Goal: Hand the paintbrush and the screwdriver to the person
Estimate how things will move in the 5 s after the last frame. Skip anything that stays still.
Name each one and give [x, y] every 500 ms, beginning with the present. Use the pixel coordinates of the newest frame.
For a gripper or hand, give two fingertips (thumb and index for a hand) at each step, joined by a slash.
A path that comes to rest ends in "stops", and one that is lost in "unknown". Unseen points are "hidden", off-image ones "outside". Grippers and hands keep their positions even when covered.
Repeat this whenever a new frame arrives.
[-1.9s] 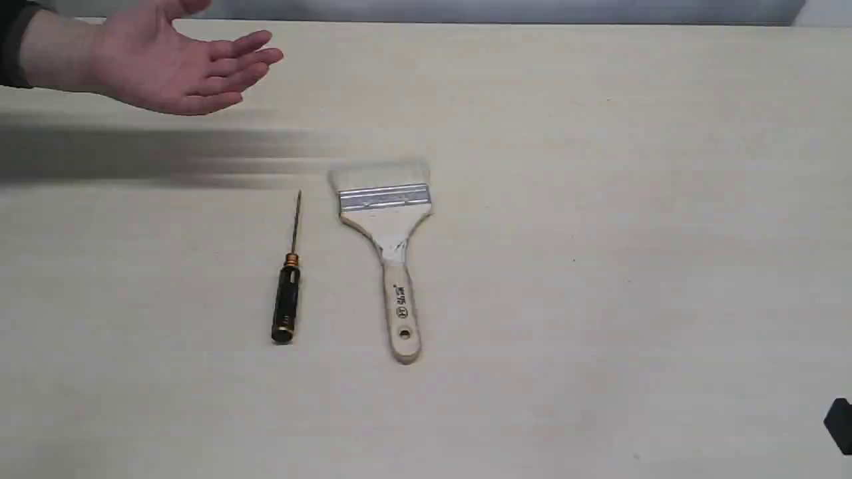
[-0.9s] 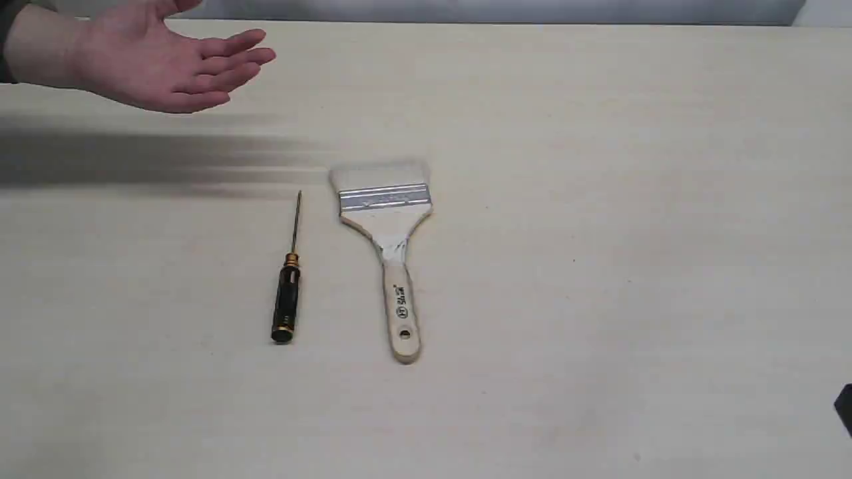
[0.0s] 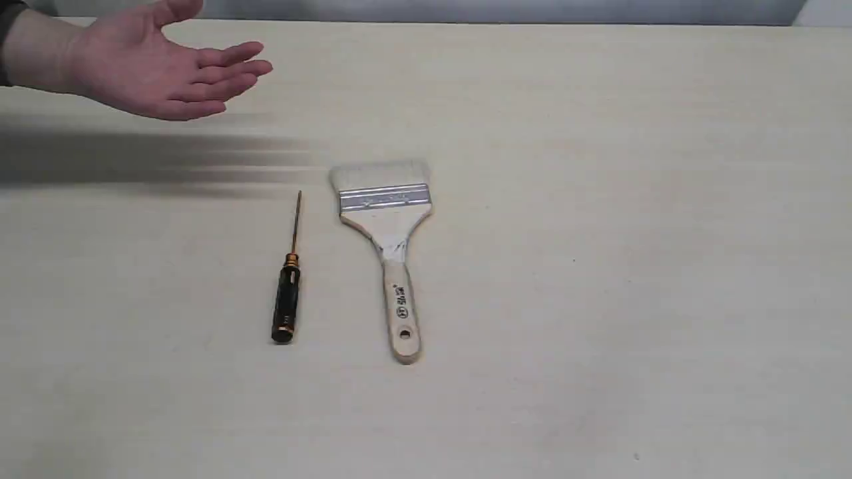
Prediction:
wide wooden paintbrush: [389, 246] [389, 246] [389, 246] [389, 246] [389, 246] [389, 246] [389, 246] [389, 246] [389, 246] [388, 244] [368, 237]
person's hand: [200, 4]/[261, 47] [200, 1]/[264, 39] [197, 0]/[262, 33] [189, 0]/[260, 17] [188, 0]/[256, 24] [188, 0]/[253, 31] [184, 0]/[249, 33] [178, 0]/[243, 33] [178, 0]/[246, 27] [182, 0]/[249, 29] [193, 4]/[254, 45]
robot's right gripper: outside outside outside [510, 61]/[516, 59] [344, 118]/[394, 100] [391, 73]/[443, 60] [382, 56]/[437, 44] [369, 186]/[417, 170] [357, 247]/[414, 228] [360, 271]/[414, 252] [357, 257]/[388, 247]

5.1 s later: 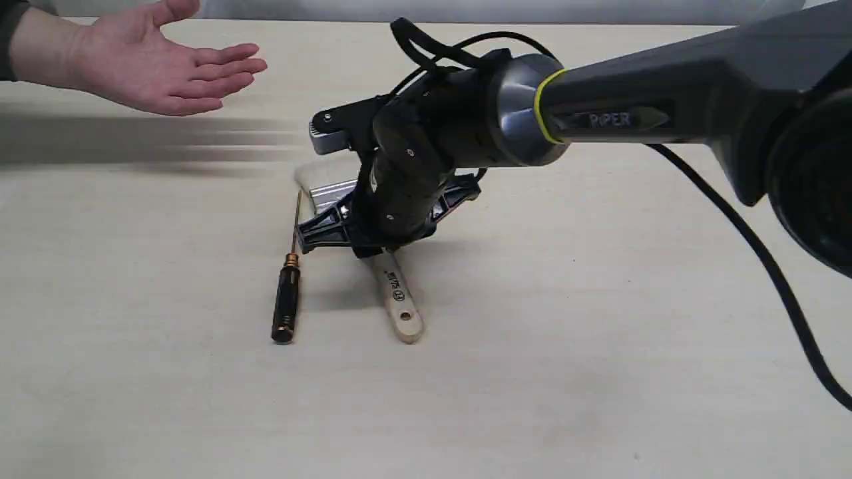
wide wooden paintbrush: [363, 236] [354, 212] [273, 135] [198, 88] [161, 144] hidden hidden hidden hidden hidden hidden
black and gold screwdriver: [289, 281] [289, 281] [289, 281] [289, 281] [289, 281] [289, 281] [289, 281] [289, 281] [287, 282] [280, 288] [254, 273]
person's hand: [196, 5]/[256, 49] [216, 40]/[276, 92] [218, 64]/[284, 121] [219, 82]/[286, 150] [174, 80]/[222, 184] [7, 87]/[27, 226] outside [228, 8]/[288, 63] [231, 11]/[292, 63] [233, 13]/[293, 63] [230, 39]/[291, 96]
robot's right gripper: [356, 257]/[388, 246] [353, 237]/[385, 226] [283, 119]/[321, 111] [196, 120]/[231, 111] [170, 192]/[225, 168] [236, 181]/[301, 161] [254, 237]/[303, 220] [255, 271]/[310, 250] [250, 292]/[304, 274] [270, 296]/[290, 288] [220, 275]/[243, 266]

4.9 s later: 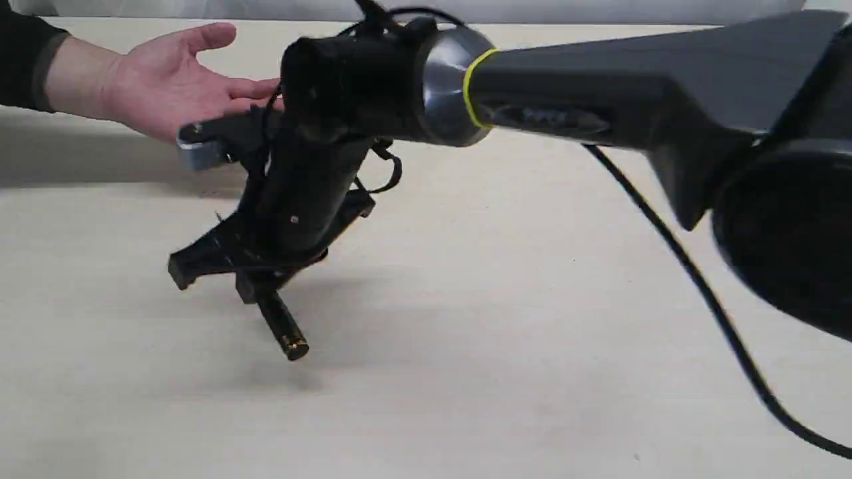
black and gold screwdriver: [266, 299] [206, 165] [127, 129] [34, 159] hidden hidden hidden hidden hidden hidden hidden
person's hand: [233, 32]/[290, 87] [219, 68]/[294, 132] [146, 94]/[214, 180] [35, 113]/[78, 230] outside outside outside outside outside outside outside
robot's right gripper: [249, 305]/[270, 296] [149, 128]/[176, 120] [148, 150]/[189, 133] [183, 147]/[190, 143] [198, 12]/[204, 9] [522, 51]/[528, 48] [680, 210]/[685, 206] [770, 194]/[776, 189] outside outside outside

